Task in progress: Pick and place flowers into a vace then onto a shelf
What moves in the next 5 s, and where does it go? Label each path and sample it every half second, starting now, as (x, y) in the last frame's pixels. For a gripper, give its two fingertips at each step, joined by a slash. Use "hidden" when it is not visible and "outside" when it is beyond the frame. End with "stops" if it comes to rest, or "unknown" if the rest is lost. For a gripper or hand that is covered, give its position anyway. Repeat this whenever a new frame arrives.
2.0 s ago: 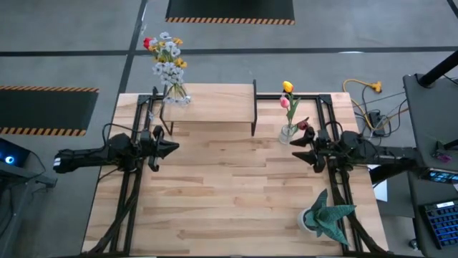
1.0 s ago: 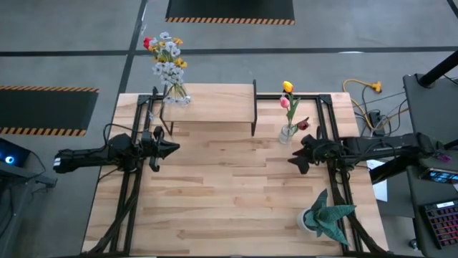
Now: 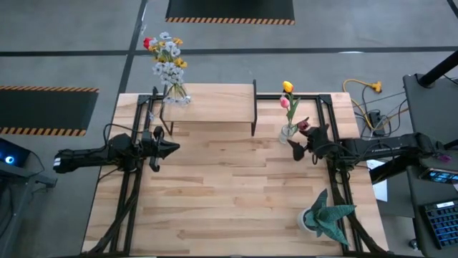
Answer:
glass vase with three tulips: (289, 119) (289, 119) (289, 119) (289, 119) (289, 119) (291, 118) (296, 118) (292, 117) (283, 113) (275, 107) (265, 100)
robot's right gripper: (288, 141)/(299, 132) (286, 135)/(297, 127) (282, 133)/(294, 125) (282, 130)/(294, 124) (283, 129)/(291, 125) (285, 127)/(289, 126) (285, 127)/(289, 126) (282, 128)/(286, 126) (273, 125)/(277, 122) (269, 122)/(272, 118) (255, 115)/(258, 111)

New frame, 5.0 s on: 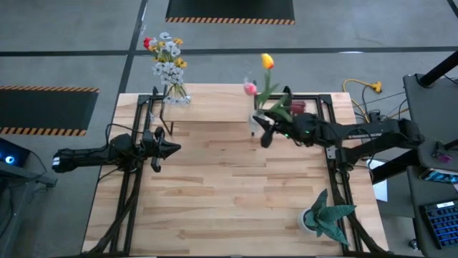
glass vase with three tulips: (265, 100) (233, 84) (223, 79) (224, 79) (224, 81) (224, 83) stops
robot's right gripper: (255, 115)/(258, 111) (233, 98)/(237, 95) (224, 91)/(228, 87) (225, 88)/(229, 85) (224, 93)/(227, 89) (224, 95)/(230, 88) (229, 102)/(237, 91) (258, 123)/(261, 112) (279, 150)/(277, 141) (284, 151)/(284, 150) (285, 149)/(285, 149)

